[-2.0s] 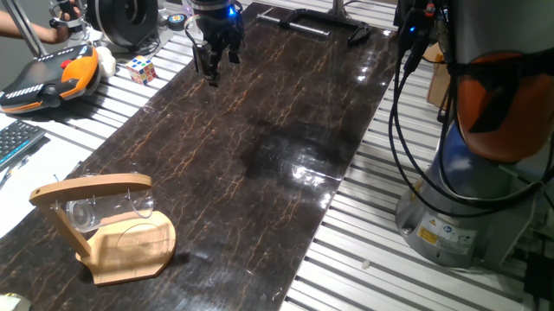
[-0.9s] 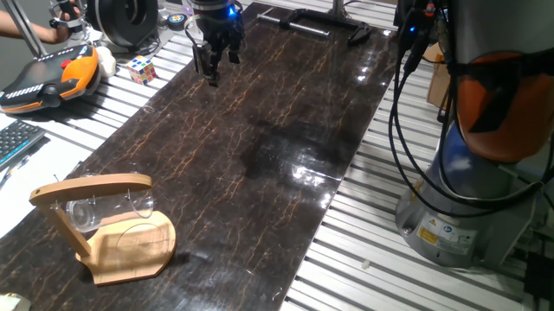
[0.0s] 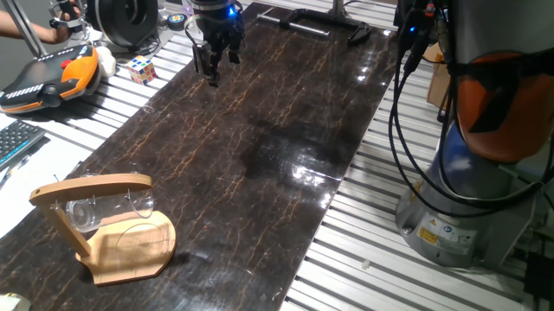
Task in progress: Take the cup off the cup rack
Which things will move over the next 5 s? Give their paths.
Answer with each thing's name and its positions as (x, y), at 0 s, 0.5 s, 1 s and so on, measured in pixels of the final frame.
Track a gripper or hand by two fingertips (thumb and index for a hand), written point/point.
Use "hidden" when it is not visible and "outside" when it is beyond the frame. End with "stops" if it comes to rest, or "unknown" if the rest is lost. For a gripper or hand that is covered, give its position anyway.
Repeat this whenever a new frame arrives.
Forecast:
human hand: (66, 17)/(77, 10) (66, 17)/(77, 10) (66, 17)/(77, 10) (65, 16)/(76, 10) (62, 16)/(73, 13) (60, 16)/(71, 15) (59, 13)/(71, 12) (53, 4)/(67, 1) (45, 1)/(57, 0) (40, 2)/(52, 1) (36, 4)/(46, 3)
gripper: (213, 85)/(234, 63) (219, 86)/(231, 68) (224, 82)/(227, 75) (226, 78)/(226, 78) (225, 79)/(225, 79) (225, 79)/(225, 79) (225, 79)/(225, 79) (225, 80)/(225, 80) (225, 80)/(225, 80) (225, 81)/(225, 81) (207, 87)/(207, 87)

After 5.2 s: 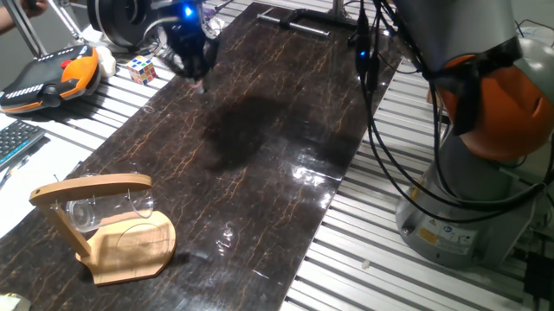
human hand: (35, 5)/(44, 4) (31, 9)/(42, 9) (29, 12)/(42, 16) (28, 12)/(42, 16) (27, 6)/(40, 9) (27, 4)/(39, 5) (27, 3)/(39, 4) (26, 5)/(39, 8) stops
gripper: (202, 91)/(202, 91) (188, 111)/(188, 111) (188, 121)/(188, 121) (187, 121)/(187, 121) (187, 121)/(187, 121) (187, 121)/(187, 121) (181, 128)/(187, 129) (172, 149)/(187, 151) (175, 158)/(189, 161) (175, 155)/(188, 158) (180, 155)/(185, 156)

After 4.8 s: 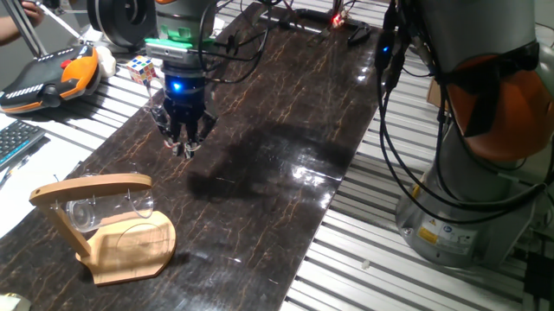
human hand: (26, 4)/(40, 9) (37, 4)/(50, 6) (59, 5)/(69, 2) (61, 6)/(71, 2) (57, 7)/(67, 1) (52, 8)/(59, 1) (48, 7)/(54, 1) (46, 8)/(52, 1) stops
gripper: (177, 154)/(186, 156) (182, 155)/(182, 155) (182, 155)/(182, 155) (177, 156)/(182, 158) (164, 163)/(176, 168) (149, 175)/(160, 181) (140, 179)/(151, 185) (139, 181)/(150, 187) (139, 182)/(149, 189) (140, 184)/(147, 189) (140, 185)/(143, 188)

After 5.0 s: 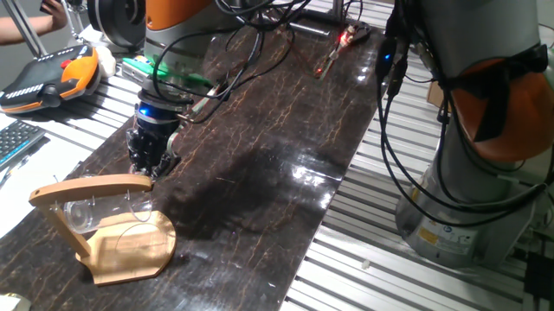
clear glass cup: (108, 203) (106, 203) (106, 202) (106, 201) (106, 200) (106, 198) (106, 197) (106, 195) (105, 192) (104, 187) (106, 182)
gripper: (140, 185)/(144, 188) (140, 185)/(142, 187) (140, 185)/(141, 186) (139, 183)/(140, 185) (138, 181)/(139, 182) (137, 178)/(138, 179) (136, 176)/(137, 177) (134, 173)/(135, 174) (133, 167)/(134, 168) (131, 161)/(131, 162) (132, 156)/(132, 157)

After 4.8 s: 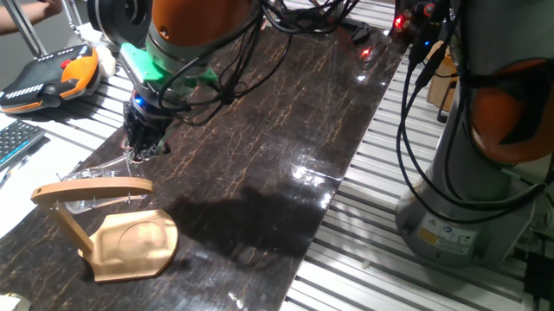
clear glass cup: (105, 184) (107, 178) (112, 171) (114, 166) (124, 165) (129, 166) (134, 167) (139, 168) (144, 171) (149, 172) (155, 171)
gripper: (131, 157)/(132, 158) (134, 150)/(134, 151) (136, 143)/(137, 144) (140, 137)/(140, 138) stops

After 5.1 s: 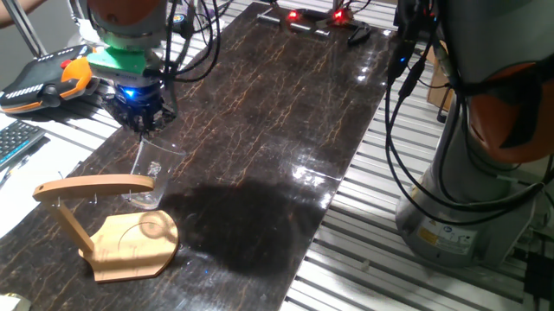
clear glass cup: (156, 171) (158, 169) (160, 167) (162, 164) (167, 161) (172, 158) (173, 157) (174, 157) (179, 151) (188, 143) (197, 135)
gripper: (142, 137)/(143, 137) (139, 137)/(140, 137) (134, 137)/(135, 137) (135, 136)/(137, 136) (136, 137)/(138, 136) (139, 136)/(140, 136) (138, 139)/(139, 138) (139, 140)/(140, 140) (140, 141)/(141, 140) (151, 132)/(152, 131) (163, 127)/(163, 127)

